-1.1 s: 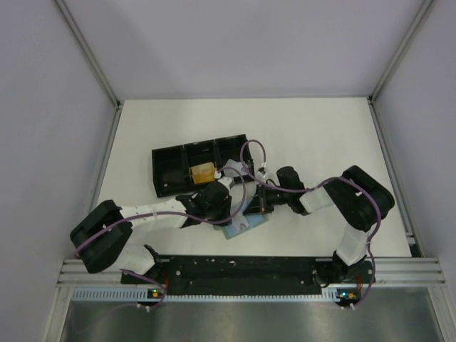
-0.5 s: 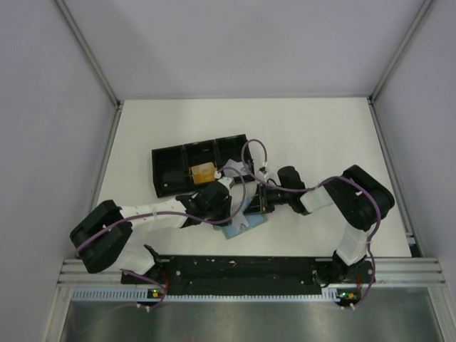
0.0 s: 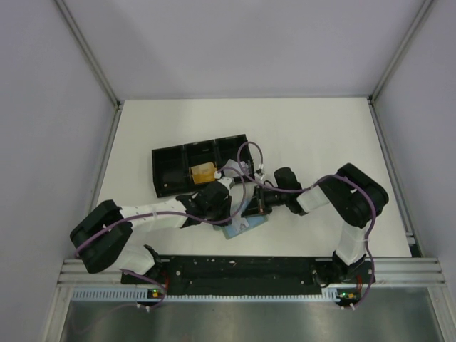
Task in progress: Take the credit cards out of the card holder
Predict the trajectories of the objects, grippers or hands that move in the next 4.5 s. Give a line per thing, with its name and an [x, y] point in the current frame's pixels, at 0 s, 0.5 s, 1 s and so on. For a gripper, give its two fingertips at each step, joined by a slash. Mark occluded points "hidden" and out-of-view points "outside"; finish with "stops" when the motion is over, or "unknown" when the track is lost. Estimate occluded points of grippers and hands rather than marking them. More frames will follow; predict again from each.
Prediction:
silver credit card: [239, 222] [244, 219] [245, 218] [251, 206] [256, 173] [242, 156] [238, 168] stops
robot's left gripper: [231, 222]/[231, 222] [231, 222]/[231, 222] [231, 222]/[231, 222] [228, 223]/[228, 223] [201, 205]/[211, 206] [156, 180]/[182, 181] [146, 182]/[173, 182] [140, 182]/[167, 180] [114, 190]/[139, 180] [99, 194]/[124, 180]
robot's right gripper: [241, 215]/[241, 215] [244, 212]/[244, 212] [243, 214]/[243, 214] [256, 204]/[256, 204] [260, 167]/[260, 167] [241, 154]/[241, 154] [238, 169]/[238, 169] [237, 153]/[244, 137] [319, 136]/[348, 137] [358, 154]/[388, 165]

